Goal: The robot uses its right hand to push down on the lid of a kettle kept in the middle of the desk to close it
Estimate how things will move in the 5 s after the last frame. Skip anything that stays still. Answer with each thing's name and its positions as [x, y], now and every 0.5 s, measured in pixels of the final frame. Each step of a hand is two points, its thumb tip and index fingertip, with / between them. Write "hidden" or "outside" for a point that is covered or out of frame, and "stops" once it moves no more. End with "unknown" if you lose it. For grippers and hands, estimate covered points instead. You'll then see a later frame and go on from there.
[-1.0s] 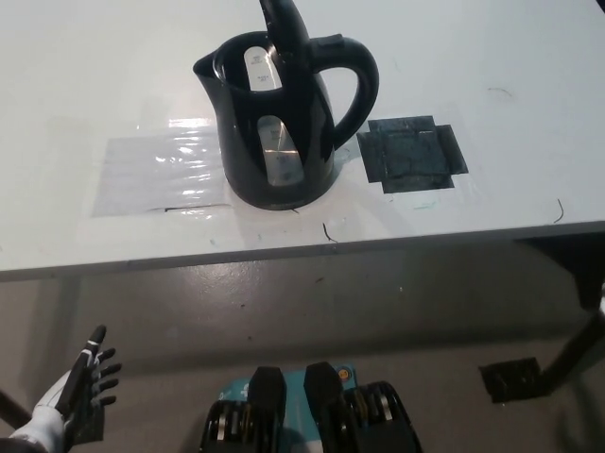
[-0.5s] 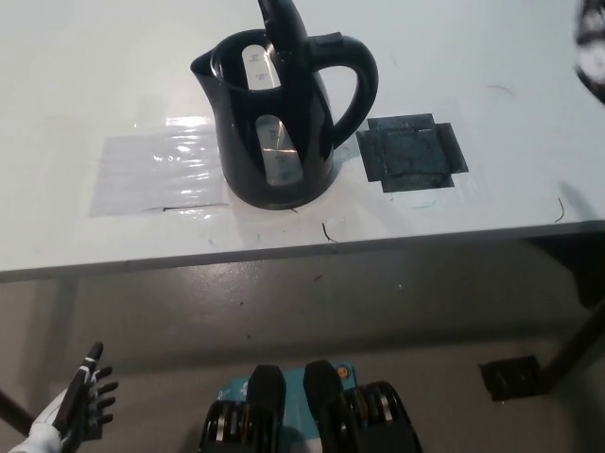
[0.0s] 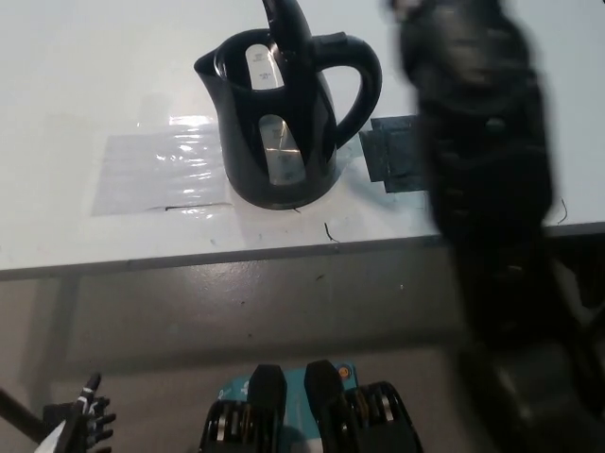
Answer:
black kettle lid: [285, 24] hidden hidden hidden [285, 24] [285, 24] [271, 32] [255, 43] [255, 54] [258, 57] [259, 57]
left robot hand: [96, 376]/[108, 401] [112, 403]/[125, 428] [110, 402]/[123, 428] [109, 401]/[123, 427] [109, 397]/[124, 421] [113, 392]/[128, 417] [118, 386]/[132, 411] [133, 365]/[145, 390] [140, 356]/[151, 379] [139, 353]/[151, 377] [138, 358]/[150, 382]
right robot hand: outside outside outside outside outside [246, 2]/[276, 0] [231, 13]/[257, 0] [213, 4]/[240, 0] [188, 6]/[205, 0] [185, 5]/[213, 0] [218, 10]/[251, 0]

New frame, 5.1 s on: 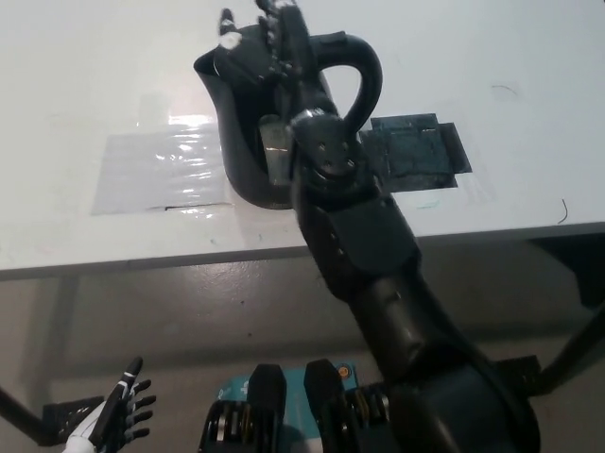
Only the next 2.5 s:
left robot hand: [138, 360]/[149, 383] [138, 361]/[149, 385] [122, 352]/[135, 376] [100, 338]/[116, 361] [97, 326]/[113, 349] [96, 314]/[113, 338]
right robot hand: [226, 11]/[259, 0] [370, 102]/[407, 50] [491, 250]/[530, 238] [562, 390]/[597, 445] [574, 385]/[601, 436] [597, 345]/[603, 377]

